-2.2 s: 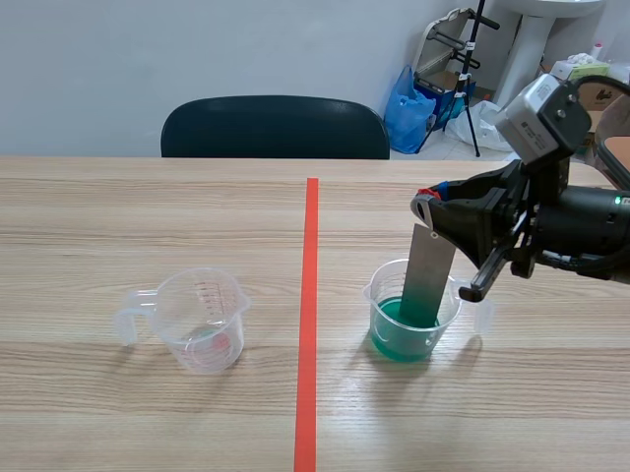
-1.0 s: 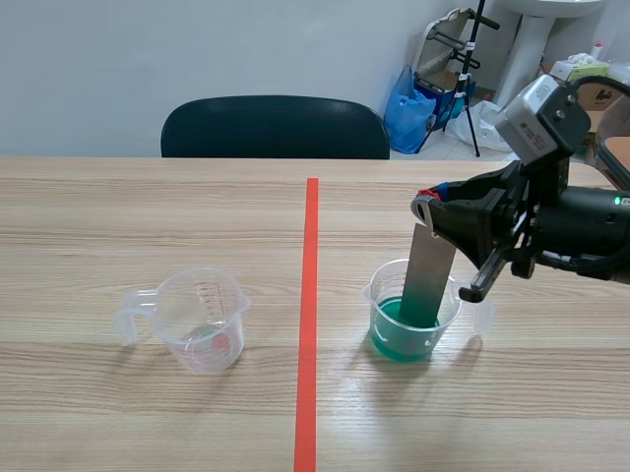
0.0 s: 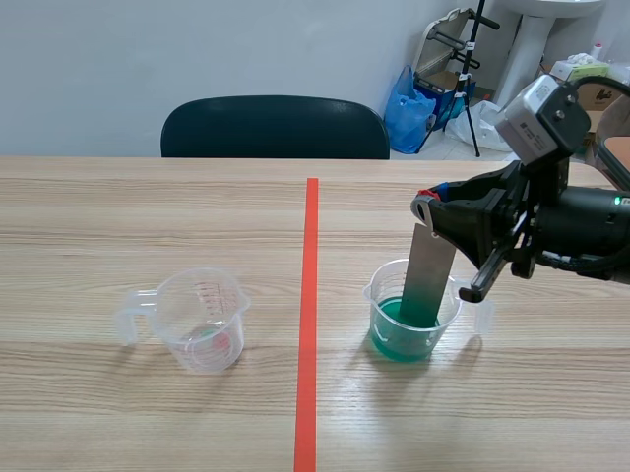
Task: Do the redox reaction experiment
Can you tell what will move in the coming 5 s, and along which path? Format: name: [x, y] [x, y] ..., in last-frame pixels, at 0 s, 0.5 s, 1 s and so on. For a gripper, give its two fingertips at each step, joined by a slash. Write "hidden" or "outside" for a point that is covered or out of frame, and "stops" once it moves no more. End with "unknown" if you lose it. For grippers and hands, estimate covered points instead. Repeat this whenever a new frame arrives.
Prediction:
metal plate with red hook: [426, 275] [427, 271] [427, 264] [425, 242] [425, 207] [430, 202] stops
robot's right gripper: [423, 204]/[424, 202] [420, 202]/[421, 200] [425, 171]/[427, 169] [423, 130]/[425, 129] [426, 83]/[428, 81] [432, 79]/[434, 77] stops

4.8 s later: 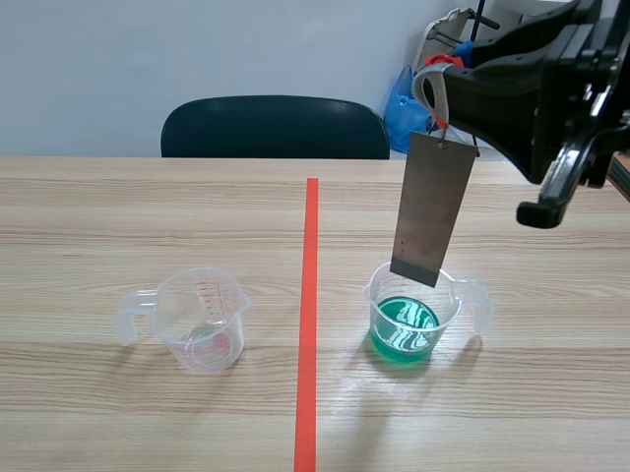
robot's left gripper: outside outside outside outside outside [48, 319]/[48, 319] [253, 240]/[253, 240] [366, 247]/[366, 247] [379, 235]/[379, 235] [377, 240]/[377, 240] [150, 280]/[150, 280]

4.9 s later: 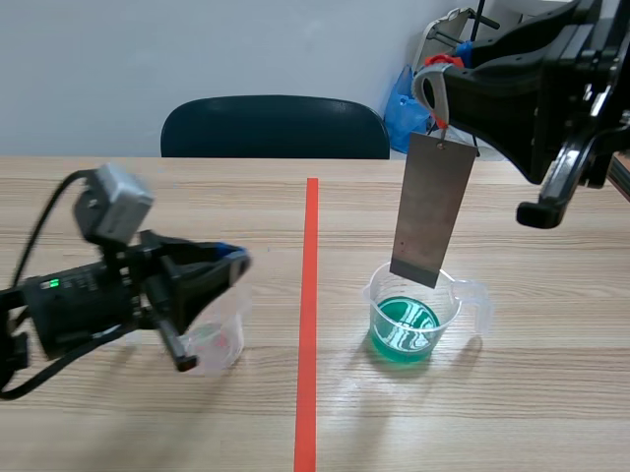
robot's left gripper: [210, 264]/[210, 264] outside outside outside outside stops

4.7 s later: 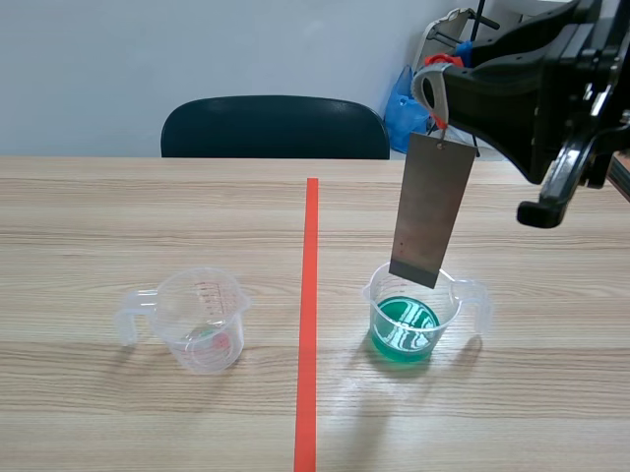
metal plate with red hook: [429, 204] [429, 204] [429, 204] [432, 209] [438, 219] [432, 236] [421, 261] [413, 281] [411, 289] stops
robot's right gripper: [432, 79]/[433, 77] [432, 79]/[433, 77] [432, 79]/[433, 77] [432, 84]/[434, 82] [448, 107]/[449, 106] [436, 141]/[438, 139] [423, 176]/[425, 174] [411, 221]/[412, 220] [411, 235]/[413, 233] stops

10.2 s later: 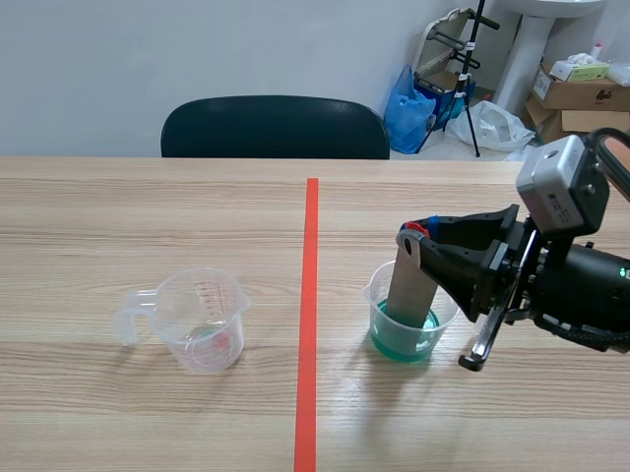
metal plate with red hook: [411, 289] [411, 289] [413, 288] [419, 271] [445, 223] [451, 198] stops
robot's right gripper: [410, 236]/[412, 235] [411, 236]/[413, 235] [418, 218]/[419, 217] [431, 170]/[432, 169] [464, 99]/[465, 98] [464, 76]/[466, 75] [465, 62]/[467, 61] [465, 62]/[467, 61] [464, 68]/[466, 67] stops

